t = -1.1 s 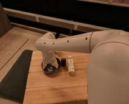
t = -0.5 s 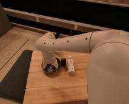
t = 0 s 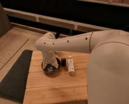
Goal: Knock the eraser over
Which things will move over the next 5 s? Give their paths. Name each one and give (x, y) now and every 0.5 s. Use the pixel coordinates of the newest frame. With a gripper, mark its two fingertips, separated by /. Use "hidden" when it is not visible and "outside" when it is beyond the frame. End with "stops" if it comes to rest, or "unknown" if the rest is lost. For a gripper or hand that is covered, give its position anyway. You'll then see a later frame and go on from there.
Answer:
robot's right gripper: (44, 68)/(56, 67) (44, 68)/(56, 67) (44, 68)/(56, 67) (50, 62)/(62, 61) (51, 62)/(63, 62) (54, 64)/(65, 64) (55, 59)/(65, 57) (53, 56)/(63, 53) (48, 64)/(60, 60) (48, 70)/(60, 67) (50, 68)/(61, 66)

